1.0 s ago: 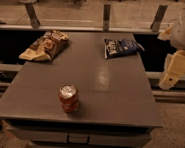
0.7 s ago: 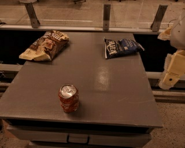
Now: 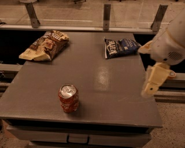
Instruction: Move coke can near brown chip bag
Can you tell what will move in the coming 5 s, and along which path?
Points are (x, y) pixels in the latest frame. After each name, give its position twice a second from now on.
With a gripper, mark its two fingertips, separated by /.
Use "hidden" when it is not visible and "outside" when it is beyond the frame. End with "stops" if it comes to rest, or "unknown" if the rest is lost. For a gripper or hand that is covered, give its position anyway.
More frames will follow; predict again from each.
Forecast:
red coke can: (69, 99) (69, 99) (69, 99) (67, 99) (66, 100) (66, 97) (69, 86) (73, 74) (82, 62) (83, 51) (79, 45)
robot gripper with yellow fingers: (144, 95)/(139, 51) (120, 108)/(112, 63) (97, 120)/(86, 75) (85, 117)/(78, 82) (72, 115)/(71, 89) (65, 109)/(67, 90) (67, 98)/(69, 80) (72, 86)/(74, 68) (82, 73)/(84, 55) (82, 62)/(84, 45) (79, 55)/(80, 40)

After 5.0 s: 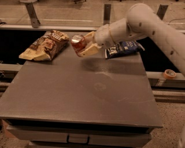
red coke can: (79, 45) (77, 46) (75, 46) (74, 46) (73, 46) (71, 46) (65, 45) (62, 44) stops
brown chip bag: (45, 46) (45, 46) (45, 46) (45, 46) (45, 46) (45, 46) (42, 47) stops
robot gripper with yellow fingers: (79, 55)/(80, 40) (76, 54)/(77, 41) (72, 54)/(75, 42) (70, 55)/(74, 42) (67, 60)/(72, 40) (62, 63)/(68, 38) (55, 62)/(63, 38) (54, 59)/(63, 36) (62, 53)/(75, 28) (79, 44)/(89, 8) (90, 40)/(98, 1)

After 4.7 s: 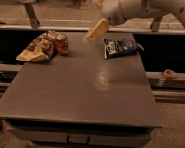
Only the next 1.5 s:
robot gripper with yellow fingers: (85, 41)/(93, 1) (92, 39)/(101, 1) (99, 38)/(109, 0) (104, 37)/(114, 0)

